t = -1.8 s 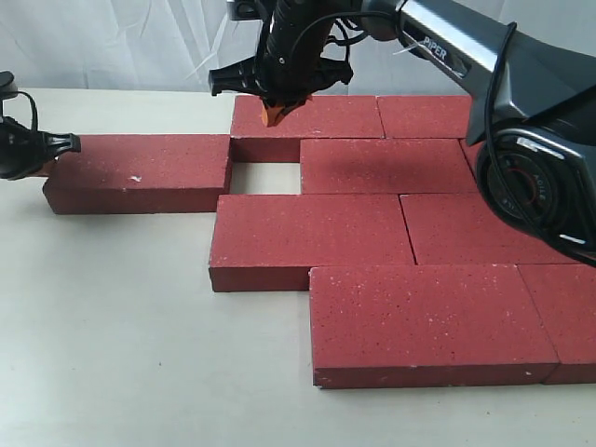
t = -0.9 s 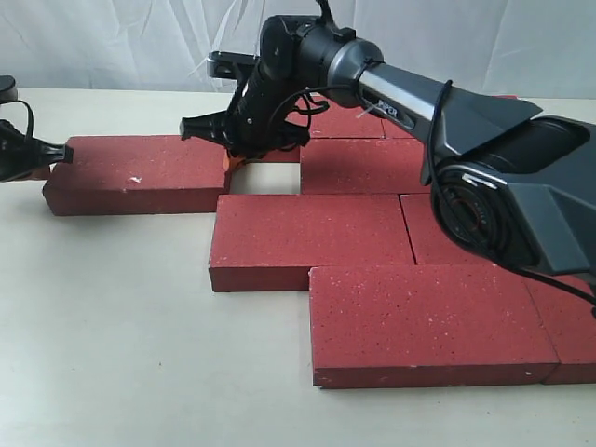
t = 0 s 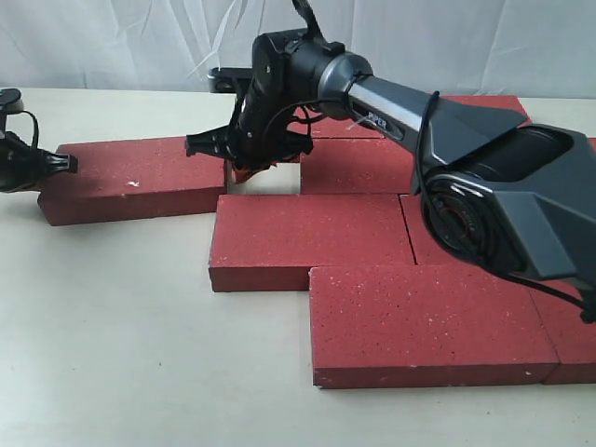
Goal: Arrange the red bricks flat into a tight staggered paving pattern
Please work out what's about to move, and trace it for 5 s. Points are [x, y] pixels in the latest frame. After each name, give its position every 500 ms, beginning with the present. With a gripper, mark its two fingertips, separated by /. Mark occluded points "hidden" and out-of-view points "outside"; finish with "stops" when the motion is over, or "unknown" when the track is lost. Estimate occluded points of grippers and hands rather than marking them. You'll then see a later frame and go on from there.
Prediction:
red brick with white chip: [137, 179] [131, 177] [136, 181] [136, 181] [142, 181] [145, 181] [151, 180] [163, 179] [179, 179] [199, 179] [211, 179]
robot's left gripper: [54, 185]/[54, 185] [53, 185]/[54, 185] [57, 188]/[58, 188] [57, 189]/[58, 189] [64, 189]/[64, 189] [65, 186]/[65, 186] [74, 177]/[74, 177] [93, 179]/[93, 179] [116, 180]/[116, 180] [124, 180]/[124, 180] [141, 179]/[141, 179]
robot's right gripper: [233, 178]/[233, 178] [222, 184]/[222, 184] [234, 182]/[234, 182] [226, 186]/[226, 186] [241, 189]/[241, 189] [269, 177]/[269, 177] [272, 125]/[272, 125] stops

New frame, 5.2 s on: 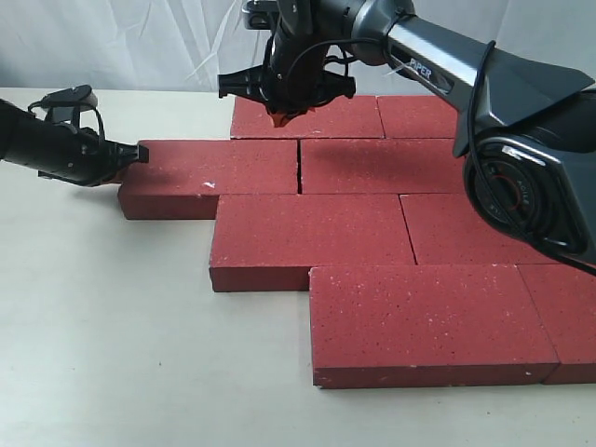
robot's left gripper: [140, 179]/[141, 179] [120, 185]/[121, 185] [138, 187]/[139, 187] [141, 185]/[142, 185] [128, 188]/[129, 188] [135, 184]/[135, 184] [136, 183]/[136, 183] [145, 185]/[146, 184] [127, 189]/[127, 188] [102, 169]/[102, 169] [78, 141]/[78, 140]
robot's right gripper: [277, 123]/[277, 123] [277, 124]/[277, 124] [278, 125]/[278, 125] [265, 145]/[265, 145] [270, 167]/[270, 167] [267, 173]/[267, 173] [269, 172]/[269, 172] [270, 142]/[270, 142] [270, 120]/[270, 120] [267, 130]/[267, 130] [258, 127]/[258, 127]

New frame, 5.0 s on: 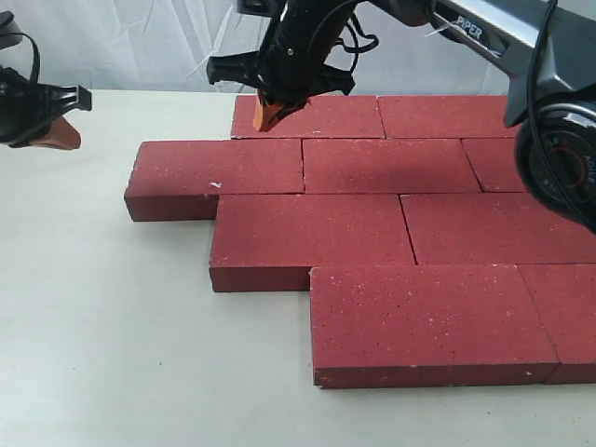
robot's left gripper: [78, 141]/[78, 140] [124, 147]/[125, 147] [110, 140]/[111, 140] [53, 104]/[54, 104] stops
robot's right gripper: [258, 127]/[258, 127] [437, 122]/[437, 122] outside outside outside outside outside outside outside outside outside

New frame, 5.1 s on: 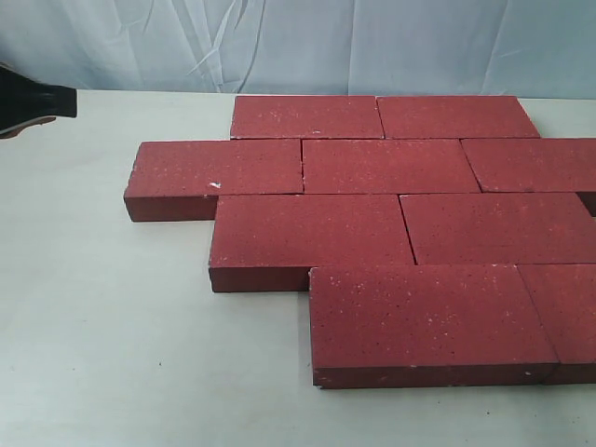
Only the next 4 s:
robot's left gripper: [49, 103]/[50, 103] [46, 103]/[46, 103] outside outside outside stops

